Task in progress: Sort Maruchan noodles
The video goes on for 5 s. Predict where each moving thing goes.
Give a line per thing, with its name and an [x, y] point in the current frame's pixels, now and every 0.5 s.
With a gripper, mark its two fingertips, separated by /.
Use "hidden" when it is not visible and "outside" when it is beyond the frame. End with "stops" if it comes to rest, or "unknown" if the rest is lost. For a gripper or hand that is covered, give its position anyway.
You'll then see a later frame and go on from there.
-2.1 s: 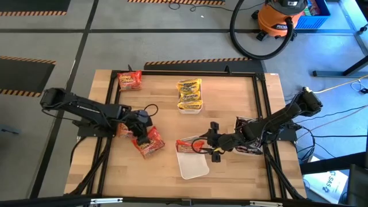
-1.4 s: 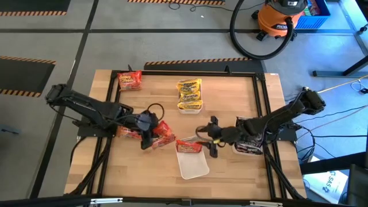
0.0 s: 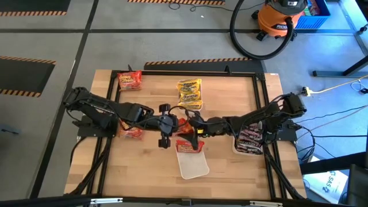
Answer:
red Maruchan noodle packet: [183, 127] [184, 123] [185, 120] [184, 119] [183, 118] [182, 117] [178, 117] [178, 115] [179, 114] [177, 114] [176, 118]
robot's left gripper: [177, 125]/[177, 130] [177, 123]/[177, 129] [160, 116]/[160, 122] [163, 119]/[163, 124] [168, 111]/[170, 121] [173, 118]/[174, 129] [176, 115]/[176, 127] [177, 113]/[177, 125] [178, 115]/[178, 122] [175, 115]/[176, 120] [169, 121]/[169, 126]
robot's right gripper: [177, 135]/[179, 125] [178, 132]/[178, 127] [187, 126]/[188, 122] [188, 121]/[189, 117] [188, 121]/[188, 116] [185, 123]/[185, 119] [180, 124]/[180, 119] [179, 122]/[179, 117] [179, 121]/[179, 117] [183, 129]/[183, 117] [192, 127]/[193, 115]

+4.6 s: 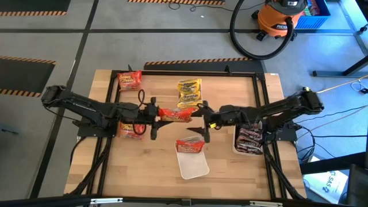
red Maruchan noodle packet: [177, 114] [175, 118] [174, 122] [174, 122] [174, 121] [174, 121] [174, 122] [175, 122] [184, 130] [190, 150] [191, 153]
robot's left gripper: [173, 116]/[174, 121] [169, 122]/[169, 127] [169, 122]/[169, 128] [169, 122]/[169, 128] [169, 121]/[169, 126] [169, 121]/[169, 126] [169, 121]/[169, 126] [167, 121]/[167, 127] [160, 130]/[159, 136] [161, 134]/[160, 140] [161, 137]/[160, 143]
robot's right gripper: [186, 129]/[186, 117] [192, 126]/[192, 115] [189, 129]/[188, 113] [175, 125]/[176, 109] [171, 130]/[172, 116] [172, 131]/[172, 117] [172, 127]/[171, 122] [173, 127]/[172, 122] [186, 135]/[185, 129] [191, 160]/[190, 154] [191, 157]/[190, 152]

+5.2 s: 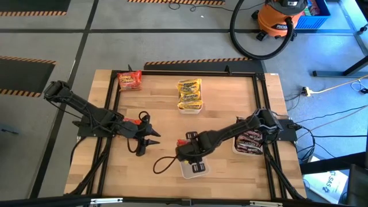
red Maruchan noodle packet: [191, 153] [190, 151] [190, 150] [191, 149] [191, 146] stops
red Maruchan noodle packet: [190, 145] [190, 143] [190, 143] [190, 141] [189, 138] [189, 135] stops
red Maruchan noodle packet: [130, 128] [130, 128] [130, 128] [130, 128] [130, 128] [130, 128] [130, 128] [130, 128] [130, 129] [133, 130] [138, 131]
white plastic tray: [193, 158] [192, 156] [192, 156] [193, 154] [192, 150] [191, 147] stops
robot's left gripper: [161, 137]/[160, 143] [161, 137]/[160, 143] [161, 137]/[160, 143] [161, 137]/[160, 143] [161, 137]/[160, 143] [161, 137]/[160, 143] [161, 137]/[160, 143] [162, 133]/[162, 140] [158, 123]/[161, 130] [134, 122]/[141, 126] [133, 125]/[140, 128]
robot's right gripper: [191, 156]/[191, 151] [189, 155]/[189, 150] [191, 155]/[191, 150] [192, 154]/[192, 149] [192, 153]/[191, 146] [190, 148]/[189, 138] [191, 147]/[189, 137] [199, 145]/[198, 135] [203, 146]/[202, 136] stops

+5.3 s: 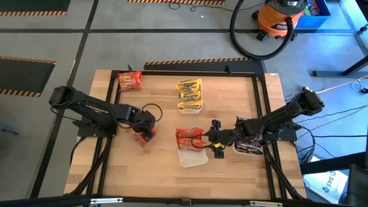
robot's left gripper: [142, 129]/[148, 134] [155, 143]/[157, 150] [144, 134]/[147, 142] [153, 142]/[155, 149] [181, 161]/[181, 170] [190, 165]/[191, 174] [188, 164]/[188, 169] stops
robot's right gripper: [204, 146]/[203, 136] [204, 154]/[203, 145] [203, 162]/[201, 153] [205, 168]/[204, 158] [206, 165]/[205, 154] [205, 161]/[204, 150] [203, 162]/[203, 152] [194, 154]/[195, 145] [191, 154]/[193, 145] [190, 153]/[192, 144] [192, 151]/[194, 143]

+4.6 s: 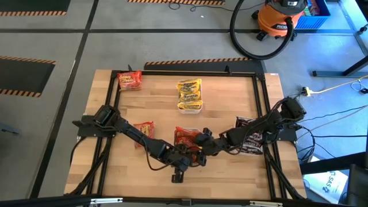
robot's left gripper: [188, 166]/[187, 168] [188, 166]/[188, 168] [188, 166]/[188, 168] [188, 166]/[188, 168] [188, 166]/[188, 167] [188, 166]/[188, 167] [188, 166]/[188, 169] [187, 162]/[186, 167] [162, 147]/[162, 152] [149, 134]/[150, 138] [142, 130]/[144, 134]
robot's right gripper: [190, 152]/[192, 143] [192, 151]/[194, 145] [191, 148]/[191, 147] [192, 141]/[192, 141] [192, 145]/[192, 145] [193, 148]/[192, 144] [193, 152]/[192, 142] [198, 153]/[197, 145] [201, 154]/[201, 146] [187, 147]/[189, 139] [168, 141]/[172, 130]

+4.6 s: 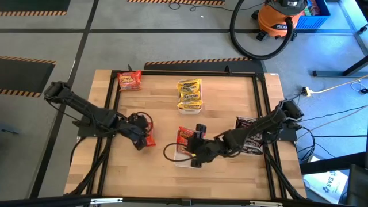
red Maruchan noodle packet: [145, 135] [146, 135] [148, 135] [149, 136] [149, 135] [148, 134] [148, 133] [149, 133] [154, 133] [155, 131] [163, 135]
robot's left gripper: [148, 132]/[150, 136] [141, 131]/[142, 135] [143, 134]/[144, 138] [144, 133]/[146, 137] [144, 134]/[145, 138] [141, 135]/[142, 139] [143, 136]/[145, 140] [146, 136]/[147, 140] [148, 136]/[149, 140] [144, 141]/[145, 145] [145, 141]/[145, 145]
robot's right gripper: [184, 147]/[186, 139] [164, 137]/[168, 127] [150, 129]/[156, 121] [154, 133]/[161, 126] [152, 136]/[158, 130] [151, 136]/[157, 130] [147, 137]/[153, 131] [147, 138]/[153, 132] [147, 137]/[153, 131] [148, 136]/[151, 133] [155, 137]/[156, 132]

